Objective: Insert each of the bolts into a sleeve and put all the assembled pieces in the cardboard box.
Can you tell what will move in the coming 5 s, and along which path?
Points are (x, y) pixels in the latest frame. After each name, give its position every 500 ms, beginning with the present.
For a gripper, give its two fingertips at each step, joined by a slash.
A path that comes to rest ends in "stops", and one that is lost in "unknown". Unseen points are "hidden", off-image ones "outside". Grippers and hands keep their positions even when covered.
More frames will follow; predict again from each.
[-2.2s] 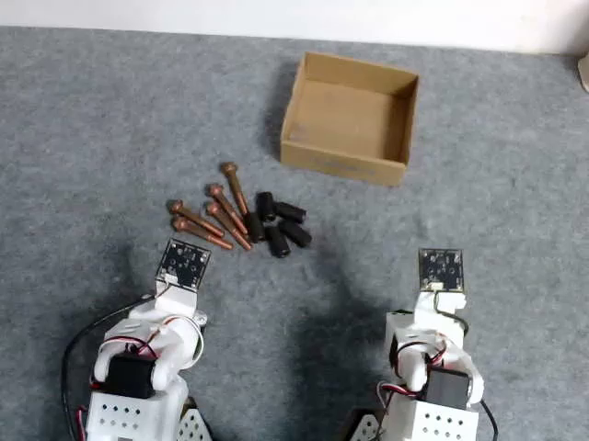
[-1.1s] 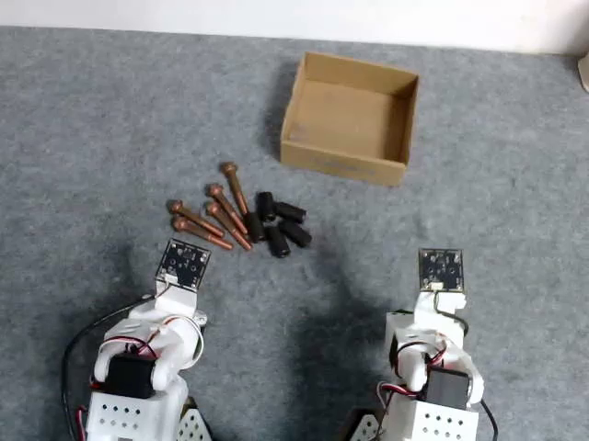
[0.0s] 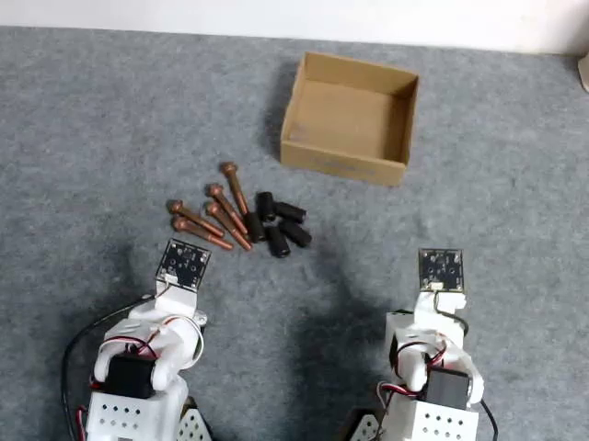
left gripper: (179, 306)/(186, 308) (179, 306)/(186, 308) (179, 306)/(186, 308) (179, 306)/(186, 308) (177, 305)/(184, 307) (165, 265)/(172, 266) (147, 200)/(155, 200) (177, 211)/(184, 211) (161, 214)/(168, 214) stops
right gripper: (421, 312)/(428, 312) (421, 312)/(428, 312) (421, 312)/(428, 312) (421, 312)/(428, 312) (421, 312)/(428, 312) (420, 304)/(428, 304) (418, 290)/(426, 290) (379, 257)/(387, 255) (260, 218)/(268, 213) (249, 207)/(262, 200) (254, 198)/(272, 189)

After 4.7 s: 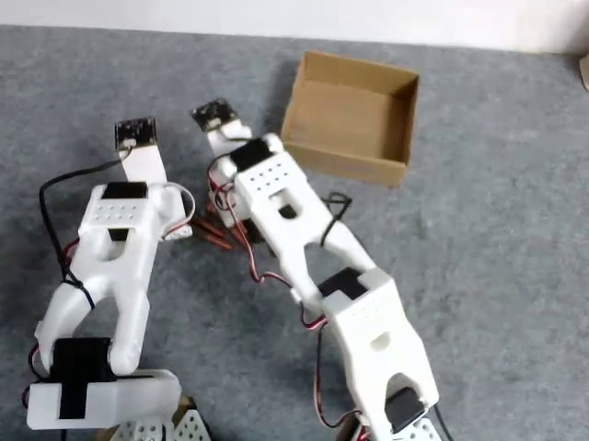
copper bolt: (196, 219) (196, 219) (196, 219) (196, 219) (196, 219) (196, 219) (196, 219) hidden hidden hidden (199, 204)
copper bolt: (228, 209) (228, 209) (228, 209) (228, 209) (228, 209) (228, 209) (229, 208) (238, 205) stops
copper bolt: hidden (236, 188) (236, 188) (236, 188) (236, 188) (236, 188) (237, 188) (246, 186) stops
black sleeve: hidden hidden hidden hidden (298, 233) (304, 231) (318, 222) (318, 216) stops
left gripper: (159, 214)/(167, 214) (159, 212)/(167, 212) (159, 212)/(167, 212) (159, 212)/(167, 212) (161, 214)/(170, 214) (167, 217)/(180, 217) (174, 219)/(196, 217) (190, 219)/(218, 218) (192, 221)/(221, 218) (184, 226)/(211, 218) (178, 230)/(203, 218)
right gripper: (246, 202)/(260, 194) (260, 195)/(280, 186) (268, 210)/(289, 200) (276, 224)/(298, 215) (284, 232)/(306, 224) (293, 230)/(312, 224) (308, 221)/(327, 217) (308, 214)/(326, 210) stops

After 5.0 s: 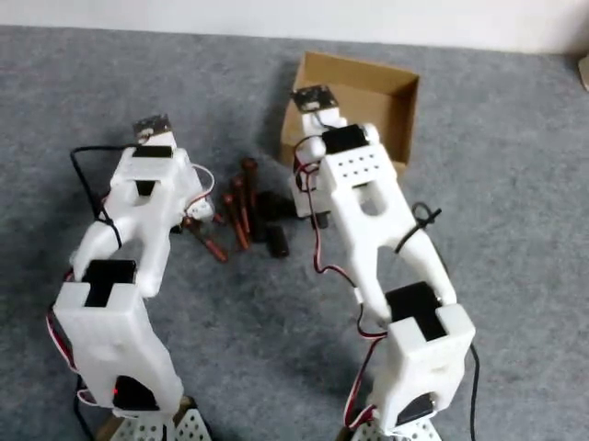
copper bolt: (205, 240) (203, 243) (203, 243) (203, 243) (204, 242) (207, 228) (174, 149) (153, 190) (212, 196) (247, 214) (254, 241)
black sleeve: (318, 213) (318, 213) (318, 213) (318, 213) (318, 213) (318, 213) hidden (264, 230) (249, 279) (258, 277) (264, 275)
left gripper: (178, 230)/(203, 218) (192, 252)/(214, 242) (188, 251)/(211, 238) (184, 242)/(207, 230) (188, 235)/(206, 227) (197, 213)/(211, 211) (162, 130)/(179, 130) (132, 167)/(157, 160) (185, 175)/(212, 168) (225, 194)/(252, 190) (231, 223)/(259, 218)
right gripper: (307, 211)/(326, 208) (307, 211)/(326, 208) (307, 211)/(326, 208) (307, 211)/(326, 208) (307, 211)/(326, 208) (307, 211)/(326, 208) (318, 175)/(337, 170) (266, 227)/(285, 214) (234, 283)/(250, 263) (243, 286)/(262, 260) (250, 286)/(270, 256)

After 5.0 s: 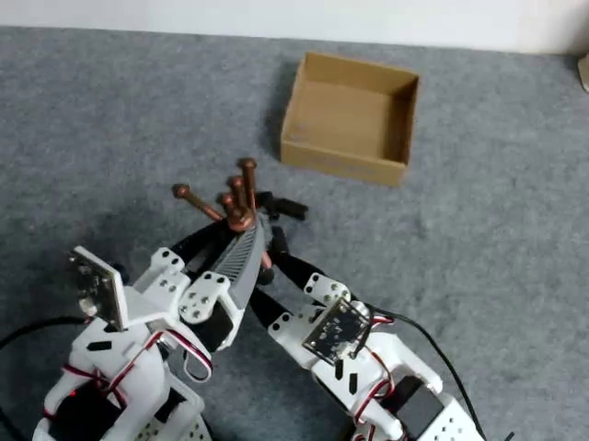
copper bolt: (254, 241) (257, 248) (267, 258) (274, 267) (274, 263) (292, 251) (345, 165) (371, 126) (375, 129) (379, 131) (379, 131)
black sleeve: (264, 275) (271, 268) (274, 270) (277, 271) (276, 269) (293, 255) (343, 170) (368, 134) (372, 143) (378, 149) (378, 149)
left gripper: (231, 223)/(259, 218) (234, 230)/(260, 226) (243, 232)/(279, 233) (241, 230)/(312, 254) (224, 218)/(286, 223) (189, 208)/(205, 207) (181, 207)/(188, 208) (183, 208)/(191, 210) (187, 210)/(194, 211) (189, 210)/(196, 212) (183, 210)/(190, 211)
right gripper: (250, 286)/(270, 256) (258, 277)/(274, 252) (261, 278)/(278, 252) (264, 277)/(280, 250) (259, 276)/(278, 249) (274, 258)/(295, 234) (329, 172)/(351, 159) (359, 134)/(381, 127) (364, 139)/(390, 132) (377, 124)/(405, 121) (313, 187)/(335, 175)

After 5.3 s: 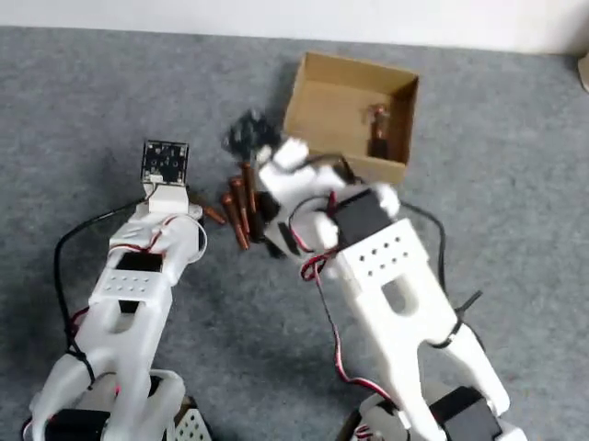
right gripper: (274, 224)/(293, 208) (268, 243)/(287, 226) (275, 243)/(294, 226) (277, 237)/(294, 221) (281, 232)/(298, 217) (285, 225)/(304, 210) (292, 225)/(313, 213) (285, 215)/(310, 214) (278, 213)/(305, 219) (286, 216)/(310, 222) (291, 217)/(312, 223)

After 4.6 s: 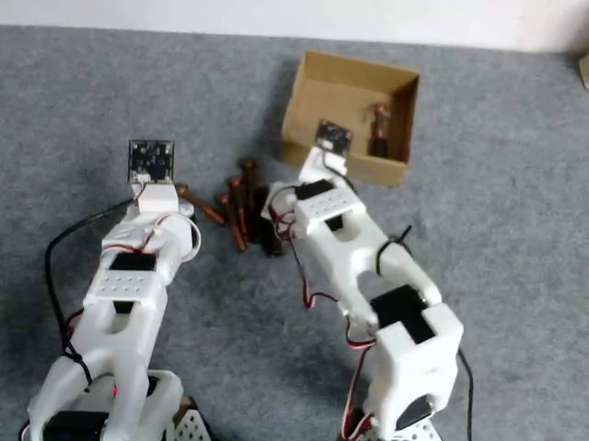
copper bolt: (199, 204) (199, 204) (199, 204) (199, 204) (199, 204) (199, 204) (199, 204) (201, 210) (203, 216) (205, 214) (210, 208)
black sleeve: hidden hidden hidden hidden hidden (341, 261) (339, 254) (339, 254) (339, 255) (336, 253) (318, 252)
left gripper: (171, 209)/(179, 209) (171, 209)/(179, 209) (171, 209)/(179, 209) (171, 208)/(179, 208) (168, 203)/(179, 203) (172, 200)/(194, 194) (178, 211)/(202, 198) (185, 215)/(206, 205) (193, 219)/(209, 211) (197, 217)/(211, 212) (203, 211)/(218, 209)
right gripper: (288, 216)/(311, 222) (292, 217)/(312, 223) (295, 218)/(313, 223) (296, 215)/(314, 217) (323, 213)/(341, 208) (330, 264)/(350, 257) (328, 258)/(349, 252) (328, 259)/(349, 252) (328, 260)/(349, 253) (324, 257)/(346, 250) (307, 258)/(329, 247)

